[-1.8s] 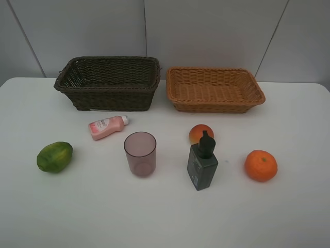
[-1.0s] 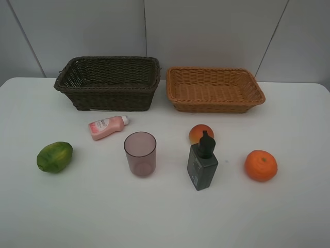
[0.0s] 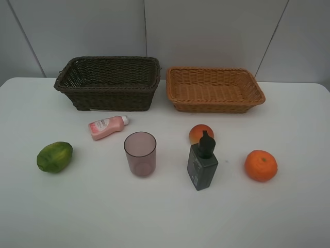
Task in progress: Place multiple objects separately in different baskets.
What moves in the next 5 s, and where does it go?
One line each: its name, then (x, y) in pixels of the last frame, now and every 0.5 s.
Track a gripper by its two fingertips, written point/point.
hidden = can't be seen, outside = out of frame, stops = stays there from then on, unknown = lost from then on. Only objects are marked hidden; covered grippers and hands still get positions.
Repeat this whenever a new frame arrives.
orange: (261, 166) (261, 166) (261, 166) (261, 166) (261, 166) (261, 166) (261, 166) (260, 166) (258, 166) (258, 166) (263, 138)
right gripper: outside outside outside (258, 139)/(297, 133) (252, 154)/(294, 154) (245, 162)/(285, 163) (241, 166)/(280, 166) (239, 170)/(276, 169) (242, 170)/(273, 169) (242, 169)/(273, 168) (246, 143)/(278, 140)

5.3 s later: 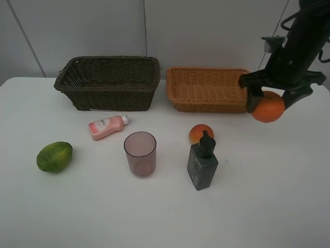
orange: (268, 106) (241, 74) (224, 82) (219, 85) (219, 85) (220, 85) (220, 85) (220, 85) hidden hidden hidden
right gripper: (250, 112)/(285, 109) (227, 79)/(255, 77) (212, 85)/(236, 82) (206, 87)/(232, 85) (205, 93)/(235, 90) (204, 100)/(239, 95) (198, 104)/(235, 98) (188, 107)/(225, 99) (189, 116)/(224, 110) (188, 127)/(222, 124) (187, 132)/(221, 129)

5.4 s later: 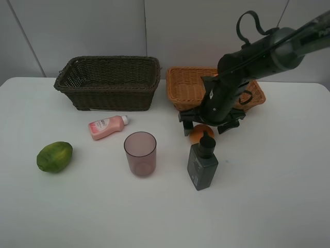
red-yellow peach: (201, 136) (201, 136) (202, 136) (203, 125) (207, 101) (199, 76) (191, 87) (188, 90) stops
right gripper: (186, 136)/(220, 133) (186, 142)/(215, 139) (189, 142)/(214, 138) (190, 131)/(216, 126) (193, 107)/(219, 99) (187, 80)/(211, 75) (180, 90)/(202, 86) (177, 86)/(207, 83) (186, 98)/(220, 91) (188, 131)/(227, 121) (183, 154)/(223, 142)

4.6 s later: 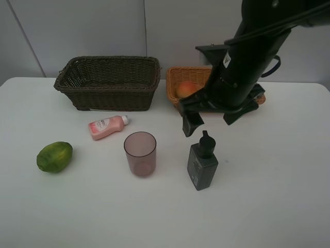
dark green pump bottle: (203, 162) (203, 162) (203, 162) (202, 163) (199, 149) (180, 93) (146, 58) (135, 70) (130, 80) (132, 83) (134, 84)
right gripper: (188, 136)/(228, 125) (182, 157)/(222, 144) (184, 169)/(219, 158) (190, 166)/(214, 157) (188, 152)/(210, 143) (169, 95)/(191, 86) (138, 58)/(156, 53) (127, 72)/(143, 68) (122, 81)/(139, 78) (138, 80)/(160, 78) (161, 77)/(191, 73)

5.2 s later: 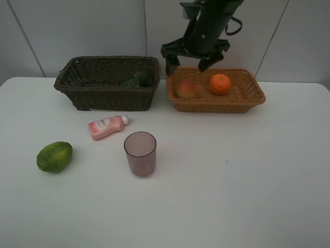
right gripper: (169, 75)/(201, 72) (273, 91)/(316, 95) outside outside outside outside outside outside outside outside outside

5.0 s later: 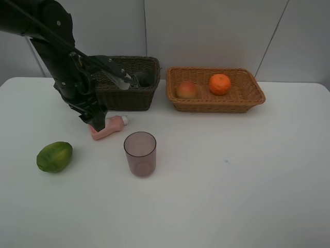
pink bottle with white cap: (107, 127) (108, 127) (108, 127) (108, 127) (107, 127) (105, 126) (102, 125) (93, 101) (84, 59) (90, 67) (96, 75)
left gripper: (101, 131)/(87, 122) (106, 135)/(94, 127) (108, 138)/(97, 129) (110, 140)/(99, 130) (109, 141)/(98, 129) (106, 139)/(95, 128) (103, 137)/(91, 127) (102, 111)/(80, 101) (93, 64)/(71, 60) (99, 66)/(75, 63) (105, 68)/(79, 65)

